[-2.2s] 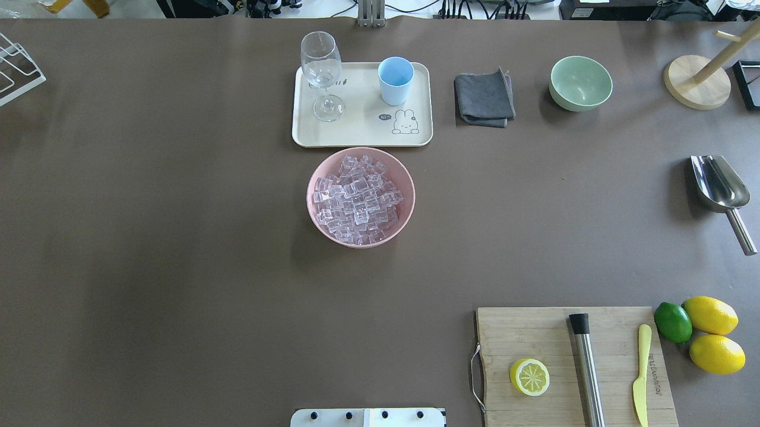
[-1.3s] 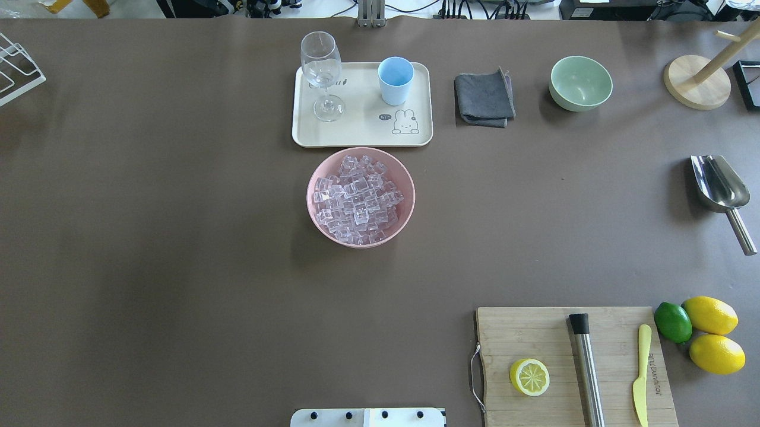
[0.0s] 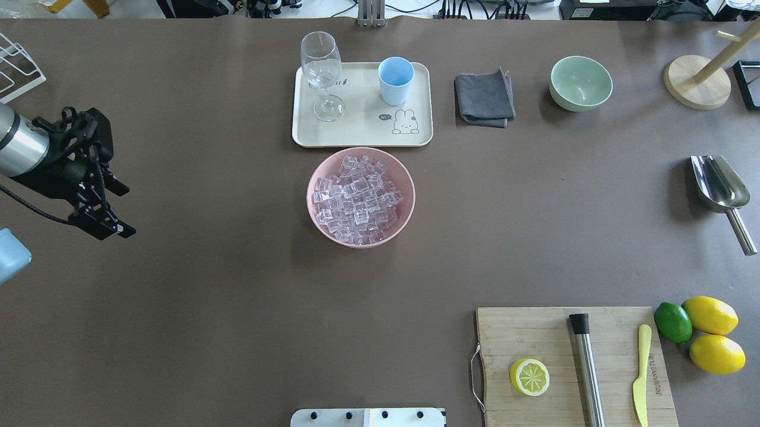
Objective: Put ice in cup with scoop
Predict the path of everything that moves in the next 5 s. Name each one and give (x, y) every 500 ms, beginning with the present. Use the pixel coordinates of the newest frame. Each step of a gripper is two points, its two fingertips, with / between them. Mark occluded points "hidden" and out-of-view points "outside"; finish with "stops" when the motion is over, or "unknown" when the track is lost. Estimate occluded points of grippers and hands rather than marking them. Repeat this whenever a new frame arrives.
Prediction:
metal scoop: (723, 196) (723, 196) (723, 196) (723, 196) (723, 196) (723, 196) (723, 196) (723, 196) (718, 196) (712, 190) (710, 175)
robot's left gripper: (153, 202)/(158, 242) (201, 200)/(201, 243) (243, 208)/(241, 252) (277, 215)/(275, 260) (300, 208)/(299, 252) (297, 201)/(299, 244) (292, 192)/(296, 234) (281, 183)/(285, 225) (289, 178)/(293, 219) (300, 176)/(304, 216) (310, 177)/(313, 218)
robot's right gripper: outside (750, 210)/outside (733, 224)/outside (724, 232)/outside (722, 237)/(753, 237) (724, 240)/(755, 240) (722, 243)/(752, 244) (730, 248)/(742, 249) (728, 249)/(737, 249) (729, 249)/(738, 247) (746, 230)/(754, 226)

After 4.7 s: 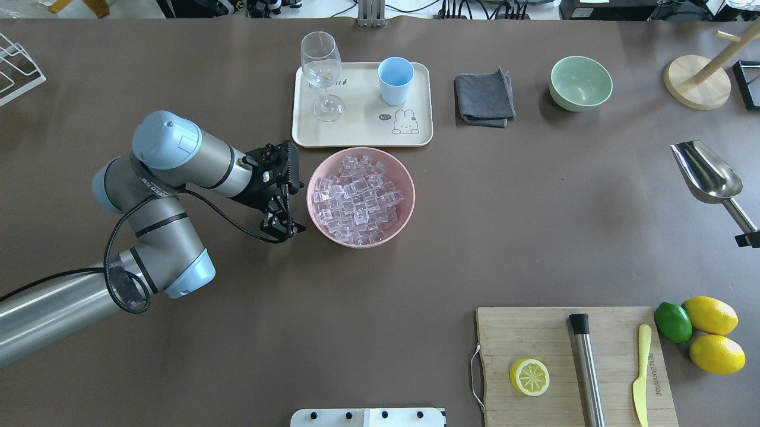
metal scoop: (714, 183) (707, 169) (687, 158) (633, 156) (584, 157) (558, 166) (519, 172) (484, 165) (469, 164) (454, 170) (440, 177)
robot's right gripper: (736, 242)/(745, 239) (748, 218)/(755, 212) (744, 187)/(751, 179) (722, 166)/(725, 155) (662, 177)/(663, 165) (616, 189)/(616, 177) (598, 188)/(598, 176) (569, 177)/(569, 165) (535, 170)/(536, 158) (518, 175)/(519, 164) (509, 179)/(510, 167)

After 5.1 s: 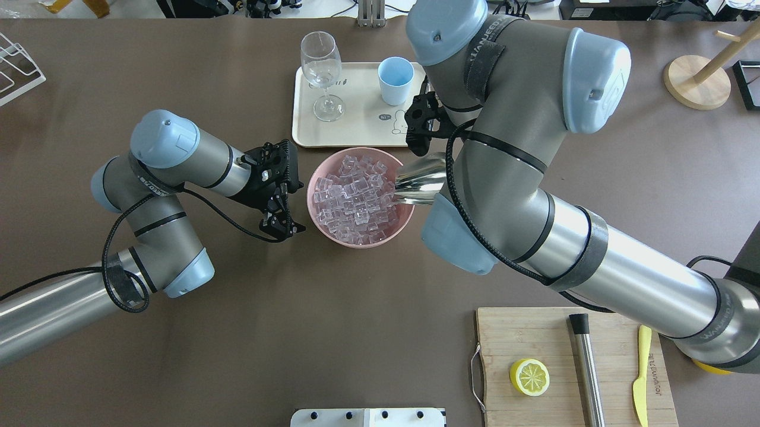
metal scoop: (437, 179) (425, 186) (405, 187) (397, 187) (394, 187) (392, 187) (391, 185) (390, 183) stops
small cluster of clear ice cubes: (372, 191) (372, 191) (365, 191) (361, 191) (358, 191) (357, 189) (357, 186) (356, 184) (355, 181) stops
robot's right gripper: (507, 181)/(508, 169) (493, 187)/(494, 175) (476, 189)/(477, 178) (472, 191)/(473, 180) (468, 189)/(469, 178) (464, 189)/(465, 178) (468, 191)/(469, 180) (466, 189)/(467, 178) (460, 186)/(461, 175) stops

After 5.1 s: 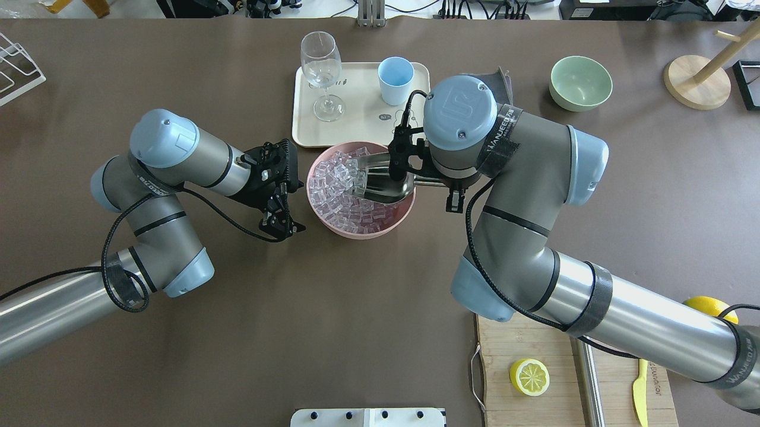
metal scoop: (388, 179) (386, 182) (386, 190) (384, 196) (386, 194) (391, 190) (410, 172) (438, 145) (467, 117) (477, 99) (475, 83)
small cluster of clear ice cubes: (353, 178) (349, 180) (349, 186) (346, 193) (348, 191) (354, 185) (376, 166) (409, 140) (442, 113) (457, 94) (458, 79)
robot's right gripper: (457, 191)/(458, 181) (453, 196)/(454, 185) (455, 207)/(456, 197) (450, 214)/(451, 204) (453, 216)/(454, 206) (460, 212)/(462, 202) (466, 204)/(468, 194) (473, 188)/(476, 178) (521, 160)/(525, 151) (542, 148)/(549, 141) (522, 130)/(529, 123)

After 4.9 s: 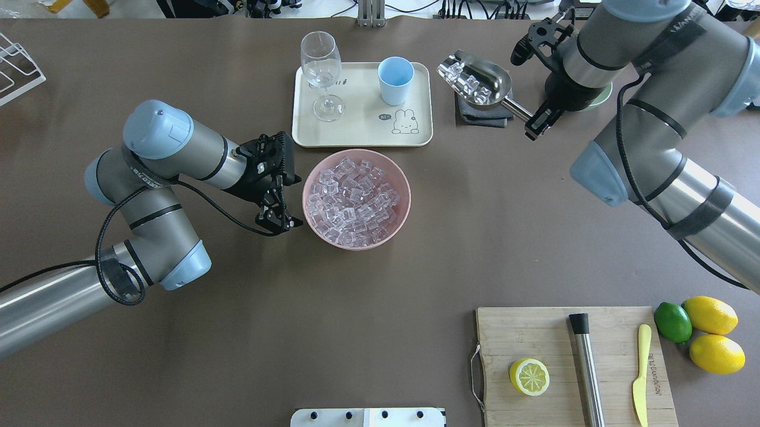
metal scoop: (483, 87) (458, 76) (452, 75) (448, 72) (443, 70) (437, 68) (436, 67) (488, 79) (553, 94) (612, 108) (628, 123)
small cluster of clear ice cubes: (467, 82) (441, 74) (434, 75) (430, 72) (424, 71) (410, 73) (397, 78) (394, 82) stops
robot's left gripper: (303, 171)/(306, 212) (285, 169)/(287, 210) (264, 170)/(267, 213) (218, 168)/(226, 208) (161, 160)/(176, 195) (25, 130)/(56, 152) outside outside outside outside outside
robot's right gripper: (528, 136)/(535, 130) (511, 118)/(518, 111) (505, 110)/(511, 102) (502, 101)/(508, 94) (499, 94)/(505, 85) (499, 90)/(504, 81) (502, 89)/(507, 80) (505, 88)/(510, 79) (565, 127)/(573, 119) (648, 177)/(659, 174) (695, 222)/(706, 222)

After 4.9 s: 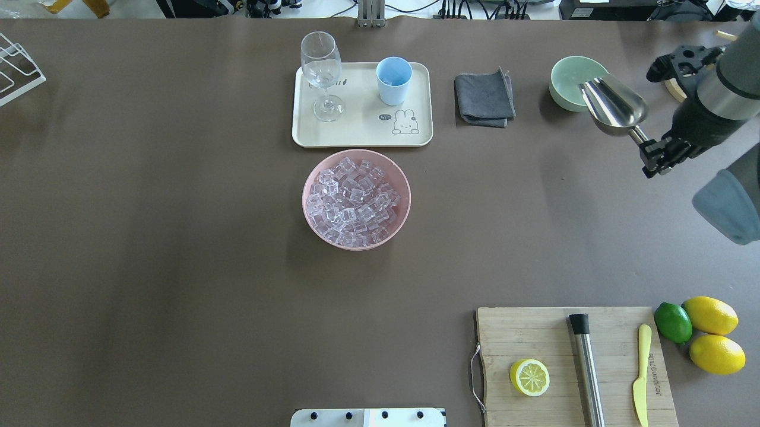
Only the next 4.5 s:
metal scoop: (616, 111) (657, 151) (693, 186) (693, 186) (690, 189) stops
robot's right gripper: (686, 211)/(697, 211) (698, 237)/(708, 237) (701, 243)/(711, 243) (700, 243)/(710, 243) (694, 242)/(714, 242) (689, 238)/(731, 237) (741, 222)/outside outside outside outside

